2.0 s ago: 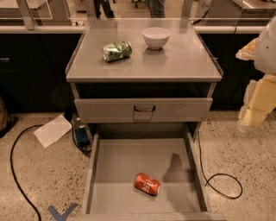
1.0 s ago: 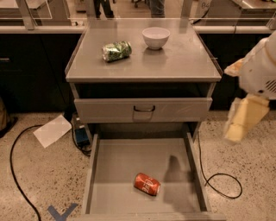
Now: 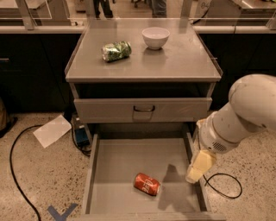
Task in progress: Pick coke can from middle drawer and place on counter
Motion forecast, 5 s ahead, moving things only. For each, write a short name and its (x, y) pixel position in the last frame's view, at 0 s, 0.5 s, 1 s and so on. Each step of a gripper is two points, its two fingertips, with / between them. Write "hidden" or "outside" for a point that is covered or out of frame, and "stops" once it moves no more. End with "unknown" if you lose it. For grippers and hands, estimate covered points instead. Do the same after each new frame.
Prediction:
robot gripper with yellow fingers: (190, 180)/(198, 123) (181, 191)/(189, 138) (174, 196)/(183, 144) (158, 199)/(169, 151) (146, 200)/(159, 156) (138, 201)/(154, 161) (136, 202)/(152, 164) (136, 203)/(152, 166) (134, 205)/(151, 170) (133, 204)/(148, 173) (134, 199)/(145, 177)

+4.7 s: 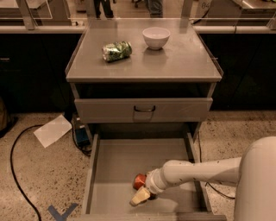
red coke can: (146, 186) (144, 189) (143, 189) (142, 182) (141, 167) (140, 143) (138, 117) (138, 111) (142, 84) (143, 58) (141, 42)
robot gripper with yellow fingers: (132, 203)/(147, 174) (135, 197)/(144, 178) (135, 193)/(144, 177) (135, 187)/(143, 171) (134, 174)/(141, 155) (132, 149)/(138, 131) (129, 124)/(135, 105) (130, 117)/(135, 98) (133, 91)/(138, 69) (133, 66)/(139, 43) (131, 50)/(137, 28)

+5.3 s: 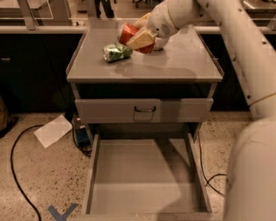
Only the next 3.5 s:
red coke can: (137, 38) (137, 43) (137, 52) (138, 61) (138, 63) (139, 63) (139, 65) (140, 65)
robot gripper with yellow fingers: (128, 45)/(133, 25) (128, 49)/(134, 30) (129, 58)/(136, 40) (131, 66)/(138, 49) (130, 67)/(138, 50) (130, 68)/(137, 51) (130, 71)/(135, 54) (133, 78)/(144, 44)

